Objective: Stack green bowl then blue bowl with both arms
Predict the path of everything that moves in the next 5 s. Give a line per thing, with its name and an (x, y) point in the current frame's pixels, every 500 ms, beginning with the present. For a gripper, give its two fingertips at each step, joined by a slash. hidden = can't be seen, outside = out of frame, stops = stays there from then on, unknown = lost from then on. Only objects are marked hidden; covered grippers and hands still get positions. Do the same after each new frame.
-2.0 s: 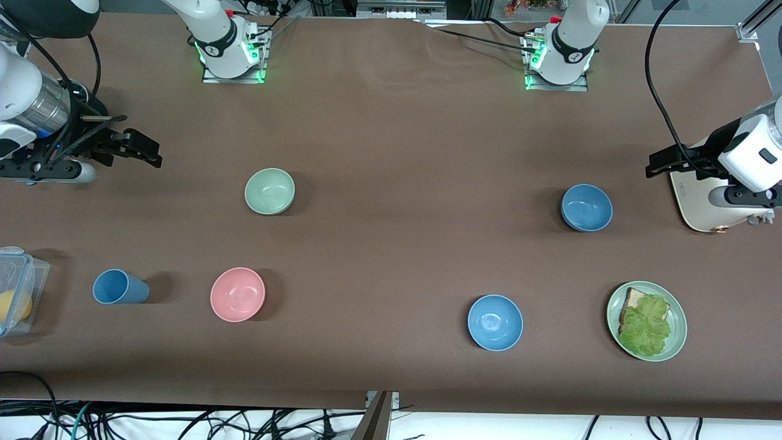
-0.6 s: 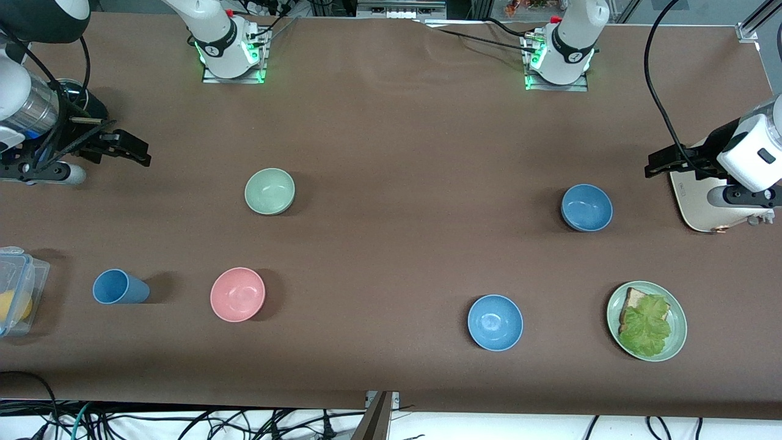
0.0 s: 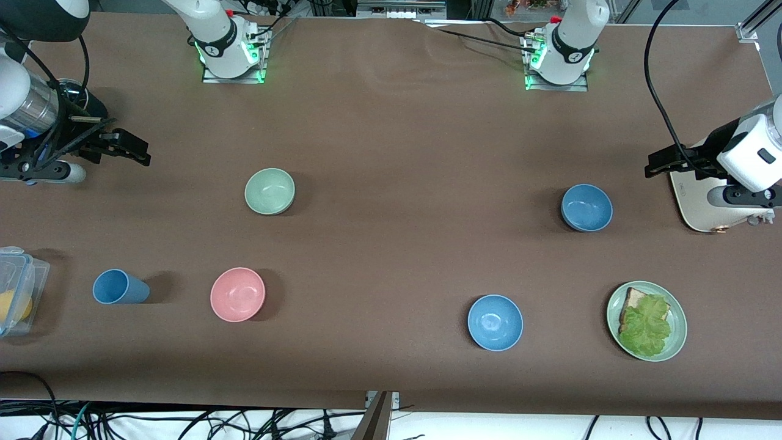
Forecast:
green bowl: (270, 192) (270, 192) (270, 192) (270, 192) (270, 192) (270, 192) (270, 192) (302, 203) (338, 216) (372, 228) (382, 235)
robot's right gripper: (102, 160)/(147, 162) (93, 160)/(139, 162) (82, 159)/(129, 162) (115, 163)/(159, 164) (187, 179)/(224, 180) (225, 184)/(257, 186) (243, 195)/(269, 197) (255, 199)/(260, 200) (279, 204)/(280, 204) (352, 224)/(353, 225) (364, 236)/(370, 237)

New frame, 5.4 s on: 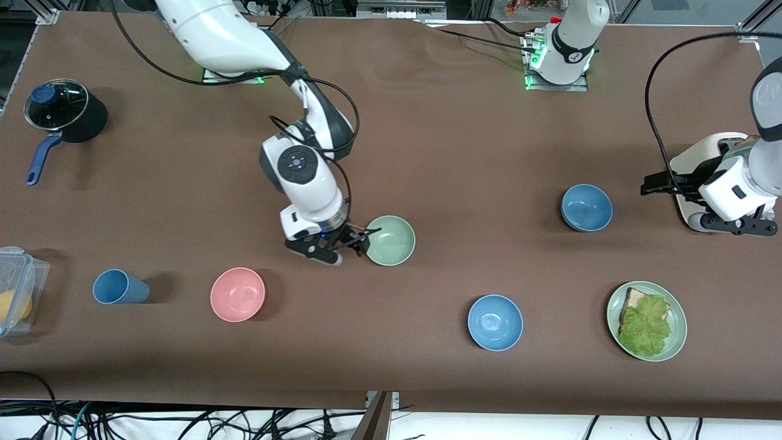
blue bowl: (586, 208) (586, 208) (586, 208) (586, 208) (578, 209) (519, 217) (460, 226) (418, 233) (398, 237) (389, 240) (389, 240)
robot's left gripper: (644, 191)/(685, 196) (629, 205)/(663, 207) (605, 211)/(635, 214) (594, 210)/(620, 212) (598, 211)/(602, 211) (594, 224)/(595, 224) (491, 226)/(493, 226) (433, 231)/(434, 230) (413, 233)/(414, 233) (405, 240)/(416, 237) (426, 246)/(460, 236)
robot's right gripper: (335, 243)/(359, 252) (228, 240)/(266, 249) (123, 196)/(163, 202) (119, 175)/(160, 181) (119, 178)/(160, 183) (121, 180)/(162, 185) (120, 175)/(161, 180) stops

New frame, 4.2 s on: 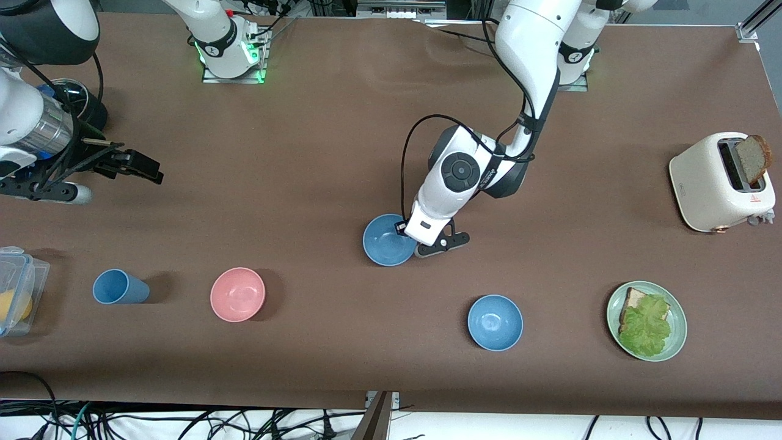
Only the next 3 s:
robot's left gripper: (409, 233)/(412, 233) (408, 245)/(429, 239) (470, 241)/(508, 234) (607, 223)/(649, 222) (643, 196)/(685, 196) (637, 176)/(681, 177) (635, 177)/(681, 179)

